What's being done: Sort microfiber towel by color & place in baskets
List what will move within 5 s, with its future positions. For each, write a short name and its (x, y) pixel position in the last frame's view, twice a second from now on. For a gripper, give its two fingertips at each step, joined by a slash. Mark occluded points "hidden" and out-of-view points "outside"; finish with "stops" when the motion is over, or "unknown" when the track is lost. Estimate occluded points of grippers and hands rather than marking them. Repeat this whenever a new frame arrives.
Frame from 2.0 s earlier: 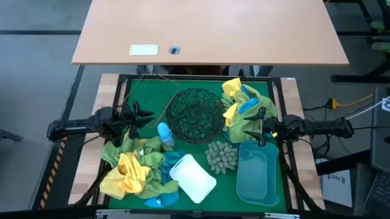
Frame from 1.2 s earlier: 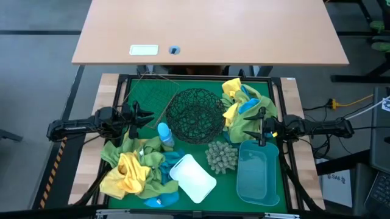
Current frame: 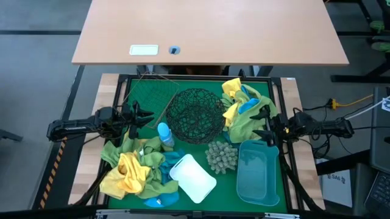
green microfiber towel: (250, 120) (250, 120) (250, 120) (250, 120) (250, 120) (249, 122) (248, 122) (246, 120) (245, 121) (242, 136) (249, 175)
blue microfiber towel: (249, 109) (249, 109) (249, 109) (249, 109) (249, 109) (249, 109) (248, 109) hidden hidden (249, 117) (250, 119)
robot's right gripper: (253, 130)/(250, 117) (253, 118)/(252, 107) (247, 108)/(252, 99) (245, 122)/(248, 110) (249, 122)/(252, 111) (250, 121)/(250, 118) (246, 119)/(246, 118) (248, 109)/(248, 108) (258, 100)/(258, 100) (253, 125)/(253, 124) (256, 165)/(256, 164)

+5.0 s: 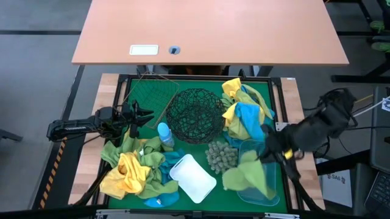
green microfiber towel: (249, 175) (254, 168) (262, 174) (266, 173) (264, 170) (260, 170) (257, 169) (254, 169) stops
robot's right gripper: (256, 165)/(256, 164) (265, 159)/(265, 159) (279, 170)/(279, 170) (284, 168)/(284, 168) (266, 162)/(266, 162) (261, 163)/(261, 163) (262, 160)/(262, 160) (261, 163)/(261, 155) (257, 158)/(255, 149) (250, 120)/(250, 111) (251, 118)/(251, 110)

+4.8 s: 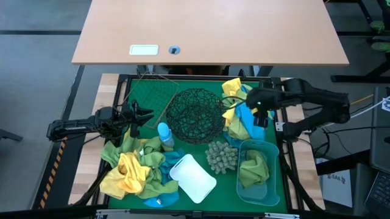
blue microfiber towel: (250, 119) (250, 119) (250, 120) (249, 119) (234, 103) (212, 103) (203, 112) (201, 114) stops
robot's left gripper: (154, 112)/(154, 116) (154, 112)/(154, 116) (154, 112)/(154, 116) (154, 112)/(154, 116) (154, 112)/(154, 116) (153, 111)/(153, 115) (147, 116)/(145, 121) (137, 132)/(136, 135) (135, 145)/(136, 146) (127, 164)/(129, 166) (125, 166)/(129, 166)
robot's right gripper: (251, 111)/(253, 103) (252, 119)/(252, 112) (252, 117)/(252, 115) (253, 114)/(253, 114) (245, 95)/(245, 94) (219, 92)/(219, 92) (201, 98)/(201, 98) (200, 106)/(200, 106) stops

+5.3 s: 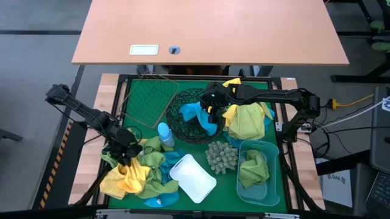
yellow microfiber towel: (133, 173) (133, 174) (132, 174) (135, 174) (137, 163) (139, 141) (142, 117) (144, 98) (146, 101) (149, 104) (150, 106)
robot's left gripper: (125, 167)/(129, 168) (127, 165)/(131, 166) (130, 165)/(130, 165) (133, 166)/(133, 166) (142, 153)/(142, 153) (142, 121)/(142, 121) (131, 80)/(131, 80) (143, 89)/(143, 89) (152, 95)/(152, 95) (153, 97)/(156, 99) (151, 95)/(155, 99)
robot's right gripper: (202, 108)/(202, 107) (202, 108)/(202, 107) (202, 108)/(202, 107) (205, 105)/(205, 97) (210, 102)/(211, 93) (214, 102)/(214, 93) (216, 104)/(215, 95) (216, 104)/(215, 95) (221, 105)/(221, 96) (233, 106)/(234, 97) (235, 106)/(235, 97)

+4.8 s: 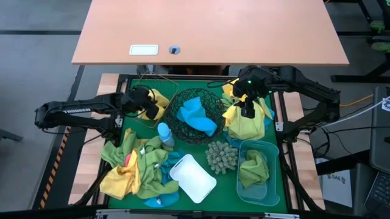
robot's left gripper: (154, 97)/(158, 101) (146, 101)/(150, 104) (143, 103)/(148, 105) (144, 133)/(147, 136) (150, 148)/(151, 152) (154, 153)/(155, 158) (155, 153)/(156, 157) (156, 152)/(157, 154) (157, 147)/(159, 153) (156, 154)/(158, 158) (156, 154)/(156, 154)

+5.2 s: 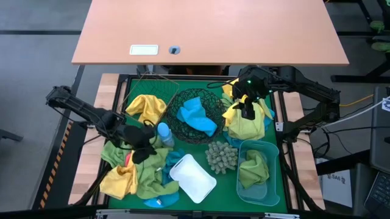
green microfiber towel: (152, 162) (157, 151) (165, 140) (180, 134) (187, 132) (185, 132) (192, 128) (215, 133) (245, 138) (258, 147) (258, 161)
robot's left gripper: (157, 154)/(157, 154) (164, 140)/(164, 140) (171, 124)/(171, 124) (185, 114)/(185, 114) (188, 112)/(188, 112) (189, 112)/(189, 112) (189, 111)/(189, 113) (192, 104)/(192, 108) (192, 100)/(193, 103) stops
robot's right gripper: (233, 108)/(233, 100) (232, 108)/(232, 99) (216, 105)/(215, 96) (205, 107)/(203, 98) (194, 125)/(190, 115) (189, 131)/(186, 123) (194, 126)/(194, 125) (222, 127)/(221, 127) (259, 132)/(259, 132) (265, 151)/(265, 151) (267, 165)/(267, 164)

